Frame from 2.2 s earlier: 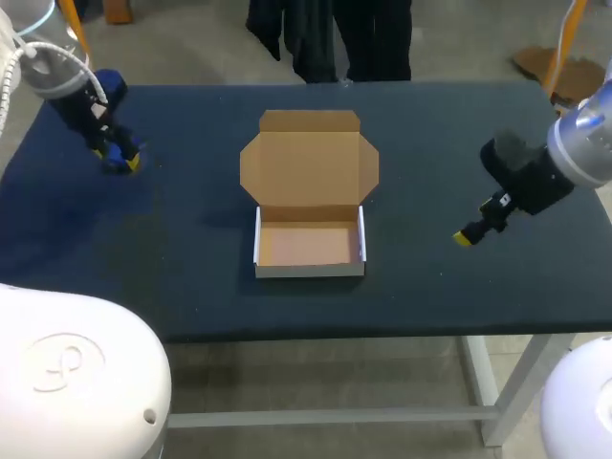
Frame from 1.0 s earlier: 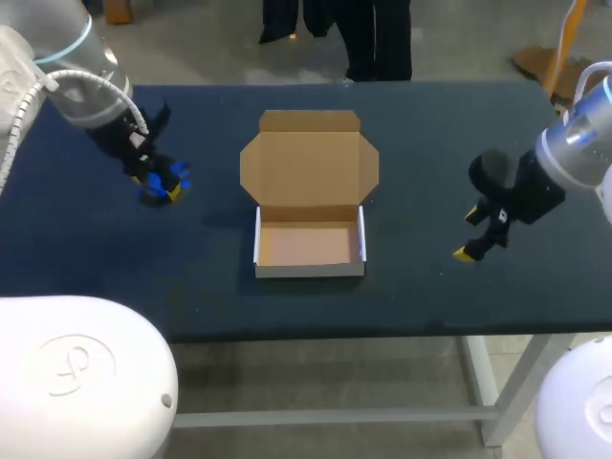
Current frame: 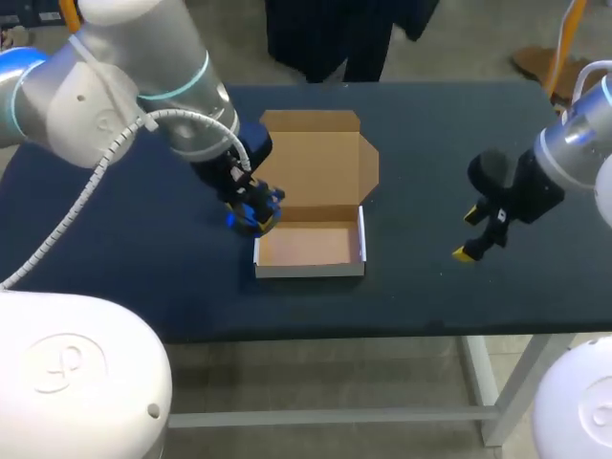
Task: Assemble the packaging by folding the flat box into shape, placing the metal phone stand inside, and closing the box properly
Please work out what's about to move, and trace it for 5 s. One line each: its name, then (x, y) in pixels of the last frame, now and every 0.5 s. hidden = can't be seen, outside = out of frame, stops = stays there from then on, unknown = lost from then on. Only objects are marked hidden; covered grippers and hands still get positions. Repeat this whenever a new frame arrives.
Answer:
dark metal phone stand: (254, 214) (290, 225) (309, 234) (317, 239) (312, 242) stops
robot's left gripper: (250, 212) (288, 223) (306, 231) (314, 235) (309, 238) (309, 239) (306, 232) (308, 226) (307, 232) (309, 240) (310, 258)

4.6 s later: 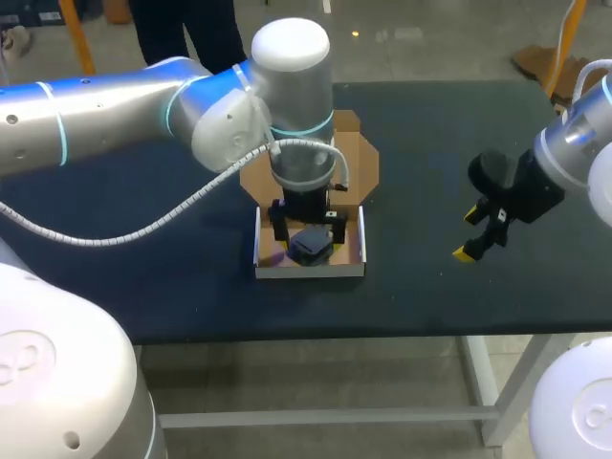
cardboard box: (310, 194) (310, 194) (314, 202) (312, 207) (310, 211) stops
dark metal phone stand: (311, 244) (311, 244) (313, 253) (312, 258) (312, 261) stops
robot's left gripper: (310, 243) (310, 262) (312, 275) (311, 280) (309, 285) (311, 288) (314, 270) (292, 239) (258, 215) (252, 214) (233, 208)
robot's right gripper: (468, 235) (468, 235) (468, 235) (468, 235) (468, 235) (468, 235) (468, 235) (468, 235) (468, 235) (468, 235) (451, 215)

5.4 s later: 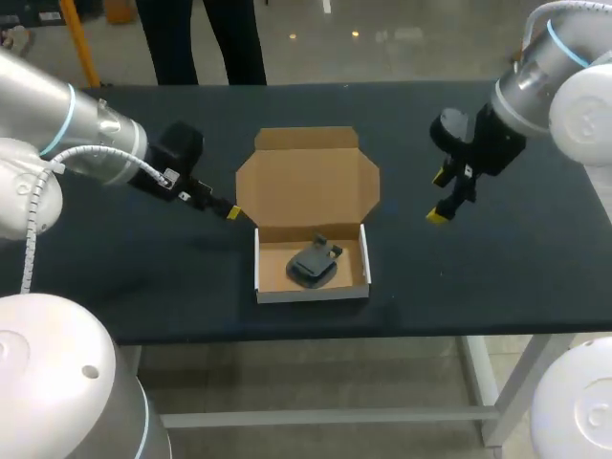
robot's left gripper: (217, 201) (217, 188) (230, 184) (243, 186) (259, 189) (267, 190) (269, 190) (269, 192) (270, 193) (270, 192) (268, 201)
robot's right gripper: (439, 196) (424, 179) (408, 169) (403, 165) (401, 162) (401, 162) (402, 162) (401, 162) (398, 160) (390, 150) (381, 145)

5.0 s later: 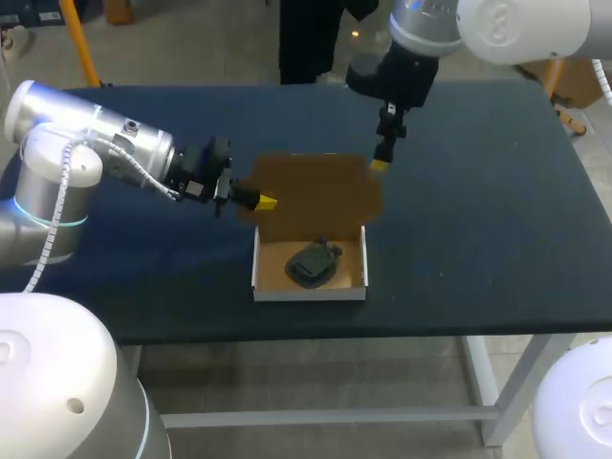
robot's right gripper: (381, 145) (377, 142) (368, 139) (343, 125) (319, 131) (312, 144) (312, 152) (313, 163) (314, 173) (311, 176) (310, 177)

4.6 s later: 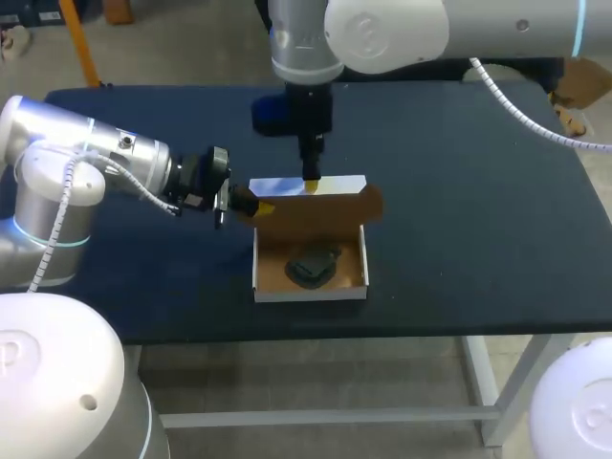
cardboard box: (310, 238) (310, 237) (310, 237) (310, 237) (310, 237) (310, 237) (310, 239) (310, 243) (310, 248) (310, 250) (309, 254)
robot's left gripper: (266, 205) (266, 205) (266, 205) (266, 206) (266, 205) (266, 205) (267, 204) (268, 211) (266, 216) (266, 217) (264, 221)
robot's right gripper: (310, 176) (310, 178) (309, 181) (308, 179) (309, 161) (316, 139) (319, 141) (335, 138) (343, 142) (344, 143) (354, 149)

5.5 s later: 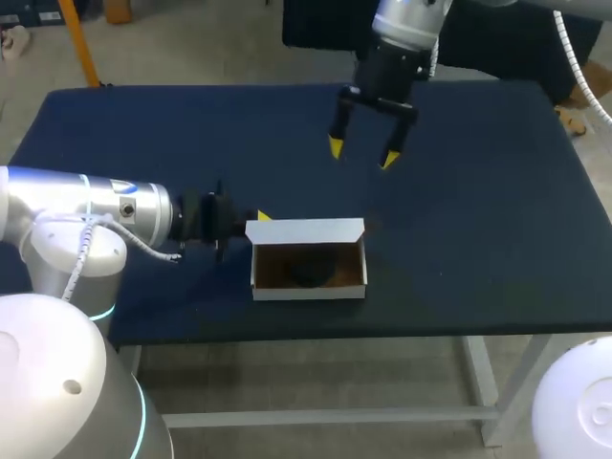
robot's left gripper: (264, 225) (264, 228) (263, 231) (263, 237) (263, 239) (264, 241) (264, 242) (263, 243) (261, 245) (256, 248) (235, 256)
robot's right gripper: (364, 157) (370, 161) (371, 164) (367, 190) (373, 216) (372, 230) (367, 236) (369, 243) stops

